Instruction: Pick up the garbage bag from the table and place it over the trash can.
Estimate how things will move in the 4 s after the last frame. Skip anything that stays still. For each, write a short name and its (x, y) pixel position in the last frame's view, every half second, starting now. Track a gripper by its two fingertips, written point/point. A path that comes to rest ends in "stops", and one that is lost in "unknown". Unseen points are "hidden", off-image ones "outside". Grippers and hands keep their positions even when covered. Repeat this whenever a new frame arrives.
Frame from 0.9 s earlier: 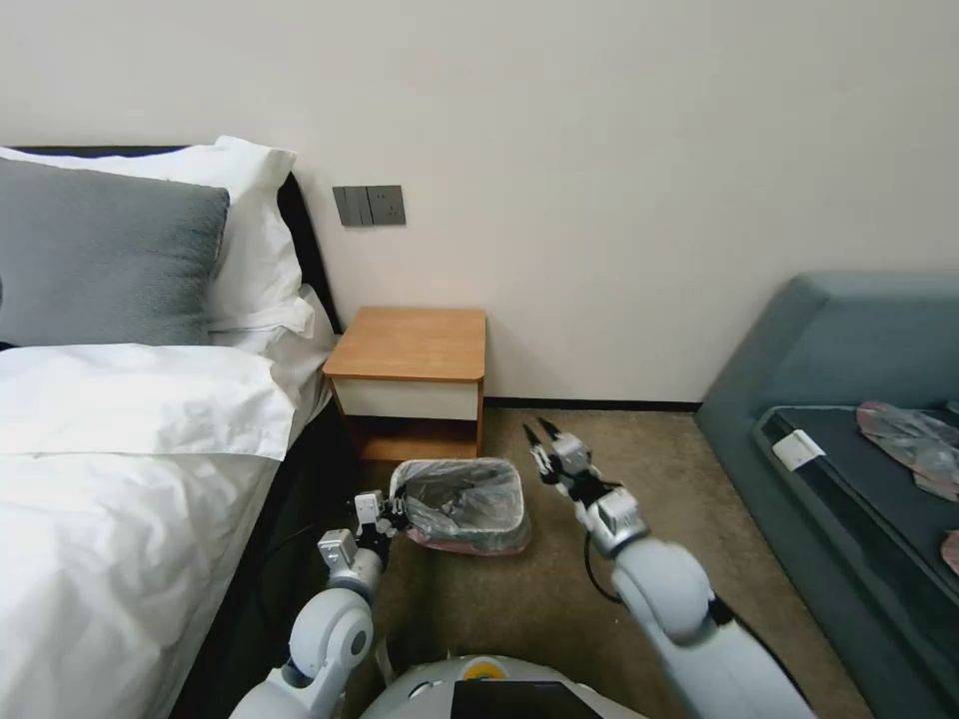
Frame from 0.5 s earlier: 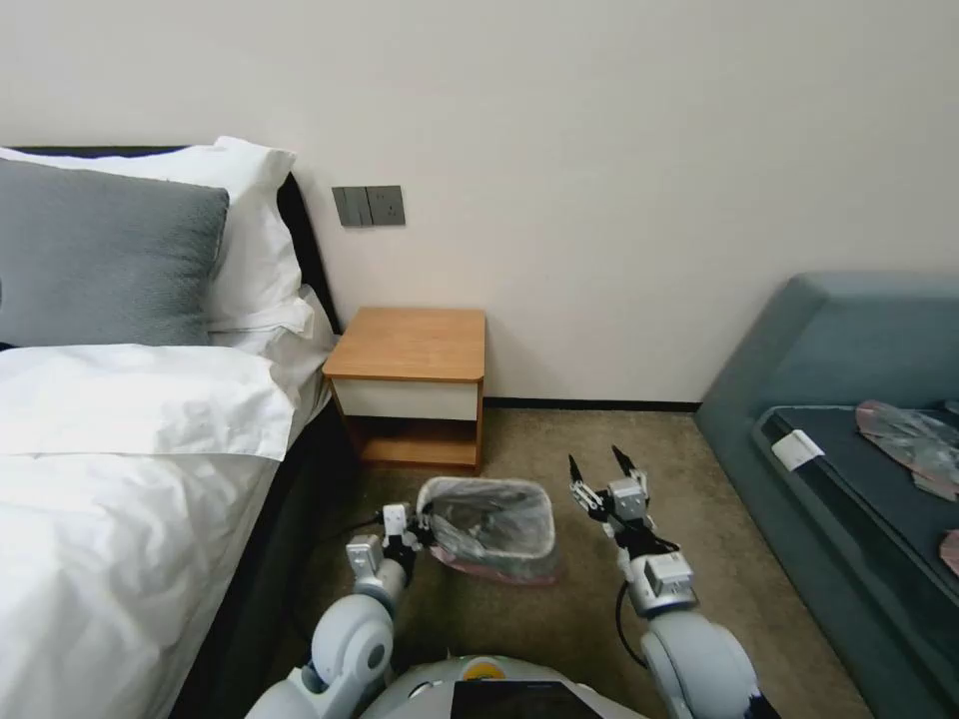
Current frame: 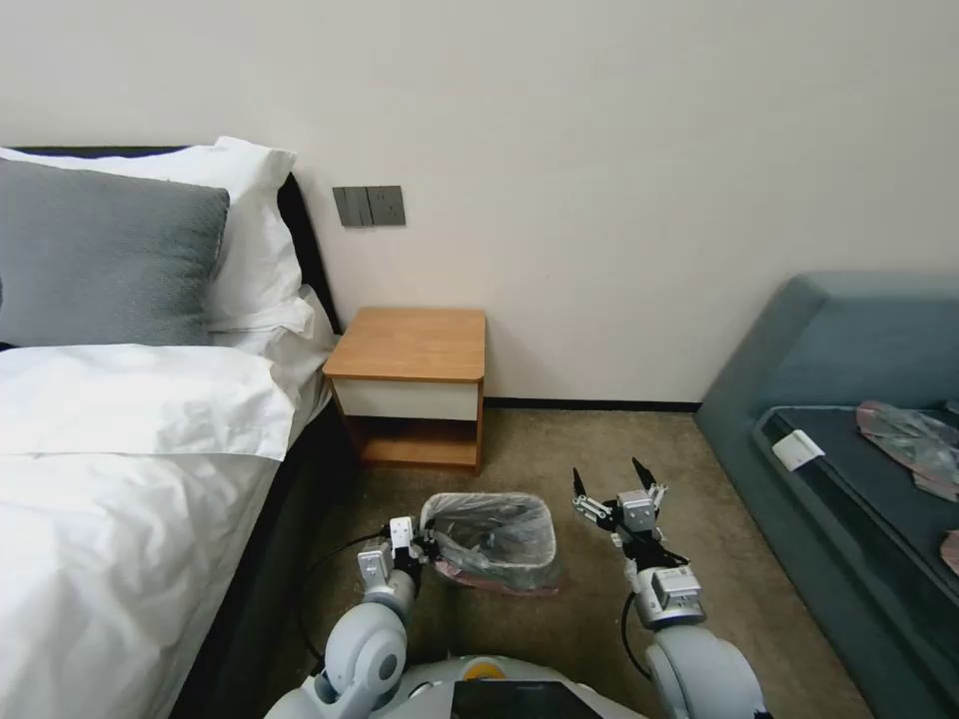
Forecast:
robot's left gripper: (431, 519)/(432, 519) (421, 520)/(429, 519) (408, 515)/(441, 511) (391, 503)/(436, 501) (332, 454)/(385, 454) (343, 474)/(400, 479) (295, 464)/(355, 465) stops
robot's right gripper: (632, 461)/(574, 471) (628, 461)/(571, 471) (630, 456)/(573, 466) (630, 452)/(572, 461) (638, 468)/(579, 469) (682, 487)/(615, 482) (671, 489)/(607, 486) stops

